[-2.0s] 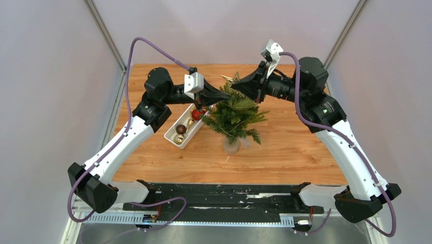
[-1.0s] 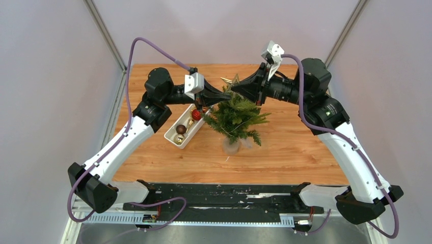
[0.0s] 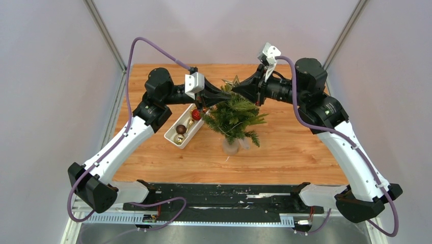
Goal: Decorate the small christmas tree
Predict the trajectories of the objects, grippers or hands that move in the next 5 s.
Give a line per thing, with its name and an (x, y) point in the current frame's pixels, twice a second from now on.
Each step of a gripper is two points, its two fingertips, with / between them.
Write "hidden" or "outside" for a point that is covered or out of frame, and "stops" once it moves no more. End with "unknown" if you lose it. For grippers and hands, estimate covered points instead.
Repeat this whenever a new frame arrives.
gold star tree topper: (234, 85) (241, 77) (244, 74) (253, 74) (254, 77) (252, 80) (251, 81) (251, 81) (249, 82) stops
robot's left gripper: (231, 96)/(231, 99) (231, 89)/(232, 103) (233, 78)/(237, 98) (255, 91)/(256, 113) (253, 102)/(252, 112) (245, 86)/(247, 100) (223, 86)/(236, 105) (223, 90)/(235, 110) (232, 89)/(242, 108) (236, 94)/(241, 106) (237, 99)/(240, 106)
robot's right gripper: (233, 89)/(233, 88) (239, 81)/(239, 81) (243, 77)/(243, 76) (258, 73)/(258, 73) (250, 83)/(250, 83) (249, 84)/(249, 83) (250, 83)/(250, 82) (250, 83)/(250, 82) (248, 85)/(249, 84) stops

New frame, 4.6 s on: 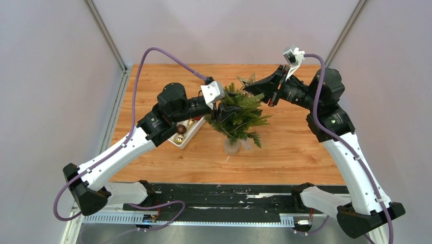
gold star tree topper: (248, 84) (246, 83) (245, 82) (245, 81) (246, 79) (241, 80) (238, 80) (236, 83) (236, 82) (234, 81) (234, 85)
robot's left gripper: (236, 95)/(241, 107) (238, 100)/(240, 106) (239, 102)/(240, 105) stops
robot's right gripper: (246, 87)/(246, 86) (246, 84)/(246, 83) (243, 83)/(243, 83) (243, 89)/(243, 89) (244, 81)/(244, 81) (235, 85)/(235, 85) (236, 82)/(237, 82) (236, 85)/(236, 85) (235, 85)/(235, 85) (234, 82)/(234, 82) (234, 88)/(234, 88)

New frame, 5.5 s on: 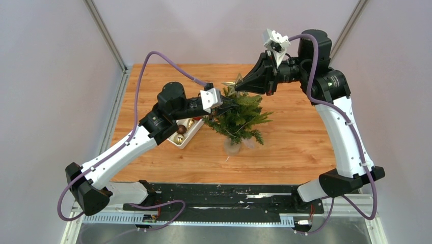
gold star tree topper: (236, 85) (234, 86) (233, 86) (235, 89) (235, 91) (236, 91) (236, 90) (236, 92) (235, 94) (237, 91) (232, 84)
robot's left gripper: (239, 104)/(239, 104) (239, 104)/(239, 104) (239, 104)/(239, 104) (239, 104)/(239, 104) (239, 104)/(239, 104) (238, 100)/(240, 110) (236, 96)/(239, 114) (231, 88)/(236, 107) (229, 86)/(235, 109) stops
robot's right gripper: (236, 87)/(236, 87) (234, 89)/(234, 89) (234, 89)/(234, 89) (236, 93)/(235, 93) (236, 95)/(236, 94) (236, 95)/(236, 94) (236, 93)/(236, 93) (235, 98)/(235, 97) (235, 97)/(235, 97) (234, 95)/(234, 94) (233, 87)/(233, 87)

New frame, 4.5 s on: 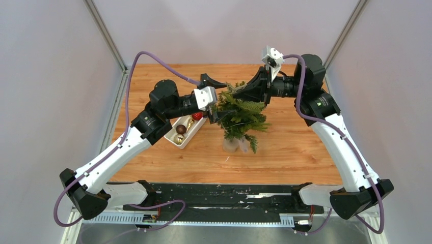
gold star tree topper: (237, 91) (232, 84) (238, 77) (247, 70) (251, 72) (255, 75) (257, 77) (256, 78) stops
robot's left gripper: (228, 86)/(235, 109) (228, 86)/(235, 109) (227, 80)/(234, 104) (245, 86)/(245, 113) (252, 95)/(251, 114) (238, 78)/(245, 106) (219, 92)/(230, 108) (217, 95)/(231, 113) (221, 92)/(235, 112) (229, 94)/(242, 111) (233, 95)/(242, 108)
robot's right gripper: (234, 95)/(234, 94) (233, 86)/(233, 86) (235, 75)/(236, 75) (247, 72)/(247, 72) (254, 82)/(254, 81) (255, 78)/(256, 78) (256, 79)/(257, 79) (255, 80)/(255, 79) (253, 80)/(253, 80) stops

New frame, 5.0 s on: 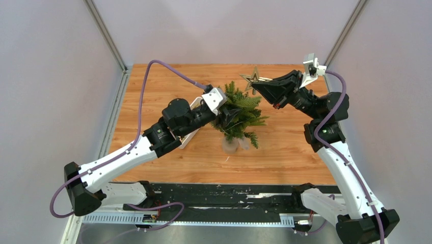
gold star tree topper: (254, 80) (255, 81) (255, 81) (253, 83) (250, 99) (245, 107) (245, 103) (243, 102) (242, 103) stops
small green Christmas tree: (236, 117) (236, 117) (236, 117) (232, 131) (232, 135) stops
robot's left gripper: (233, 95)/(242, 109) (237, 95)/(243, 103) (239, 103)/(239, 103) (234, 115)/(234, 115) (233, 121)/(233, 121) stops
robot's right gripper: (253, 83)/(253, 82) (253, 83)/(254, 83) (253, 84)/(254, 83) (252, 85)/(252, 85) (248, 101)/(248, 101) (243, 110)/(243, 110) (243, 103)/(243, 103) (240, 103)/(240, 103) (241, 103)/(241, 103) (239, 105)/(239, 104) (239, 107)/(239, 107)

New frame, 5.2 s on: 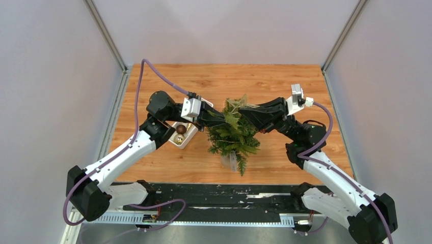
robot's left gripper: (233, 121)/(233, 121) (233, 121)/(233, 121) (233, 121)/(233, 121) (233, 120)/(233, 120) (233, 120)/(233, 120) (233, 114)/(232, 122) (230, 109)/(228, 133) (224, 98)/(226, 125) stops
robot's right gripper: (239, 108)/(239, 108) (238, 112)/(238, 112) (239, 114)/(239, 114) (235, 111)/(235, 111) (237, 113)/(237, 112) (236, 111)/(236, 111) (235, 109)/(236, 108) (234, 113)/(234, 113) (232, 115)/(232, 112) (228, 119)/(229, 111) (226, 123)/(230, 108)

